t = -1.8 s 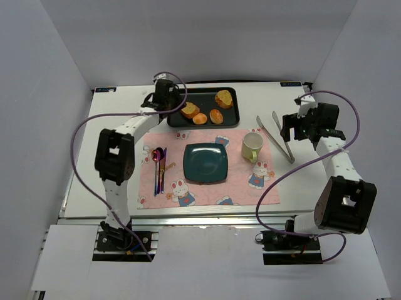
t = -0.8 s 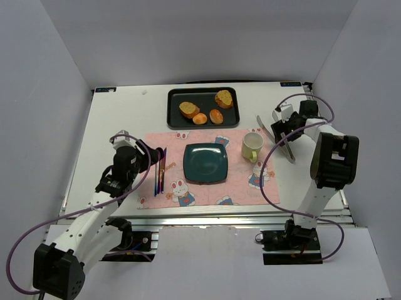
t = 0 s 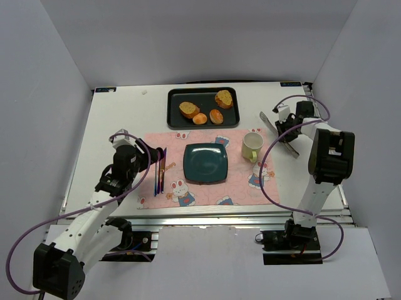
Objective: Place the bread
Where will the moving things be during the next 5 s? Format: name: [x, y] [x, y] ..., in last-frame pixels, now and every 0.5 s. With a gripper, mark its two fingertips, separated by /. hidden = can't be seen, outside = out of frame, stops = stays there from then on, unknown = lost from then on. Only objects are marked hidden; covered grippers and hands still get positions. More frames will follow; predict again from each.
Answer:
metal tongs: [280, 134] [254, 114] [239, 105] [237, 113] [235, 117] [234, 120] [234, 120] [232, 121] [232, 143] [231, 157] [229, 146]
oval bread roll: [216, 116] [216, 116] [216, 116] [216, 116] [215, 116] [215, 116] [214, 116] [207, 117] [204, 143] [202, 160] [199, 151]
robot's right gripper: [280, 140]/[282, 139] [257, 103]/[261, 99] [240, 110]/[244, 105] [236, 117]/[242, 114] [234, 120]/[241, 117] [232, 123]/[239, 120] [231, 124]/[239, 121] [234, 123]/[236, 122] [234, 136]/[235, 133] [235, 167]/[237, 162] [232, 158]/[234, 151]

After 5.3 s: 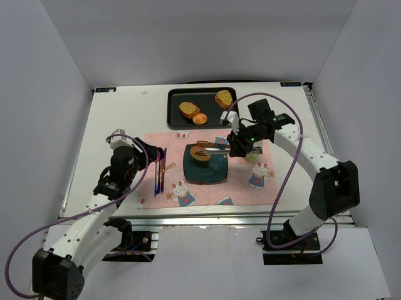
metal tongs: [229, 149] [228, 141] [228, 118] [227, 122] [229, 121] [227, 121] [225, 122] [224, 123] [225, 120] [233, 119] [241, 138]
round bun: [200, 119] [200, 119] [200, 119] [200, 119] [200, 119] [200, 119] [200, 119] [199, 119] [200, 116] [205, 114] [210, 132]
robot's right gripper: [230, 155]/[233, 148] [229, 159]/[233, 151] [227, 122]/[231, 120] [226, 124]/[230, 125] [228, 123]/[232, 125] [225, 124]/[230, 127] [223, 125]/[228, 128] [223, 126]/[226, 128] [223, 123]/[225, 125] [236, 117]/[237, 118] [245, 151]/[247, 150]

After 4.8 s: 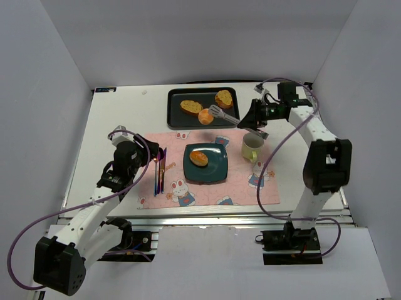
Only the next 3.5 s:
metal tongs: [237, 122] [247, 158] [248, 158] [248, 156] [246, 151] [281, 127] [287, 137] [286, 147]
round bun: [206, 117] [216, 153] [218, 154] stops
robot's left gripper: [149, 150]/[157, 144] [150, 152]/[158, 146] [149, 151]/[157, 146] [150, 152]/[157, 146] [153, 149]/[155, 148] [155, 148]/[158, 145] [164, 152]/[170, 148] [168, 150]/[168, 149]
robot's right gripper: [238, 126]/[239, 127] [247, 165]/[250, 164] [247, 163]/[252, 160] [247, 160]/[253, 158] [248, 153]/[248, 153] [287, 127]/[288, 126] [284, 150]/[293, 149] [282, 141]/[299, 139]

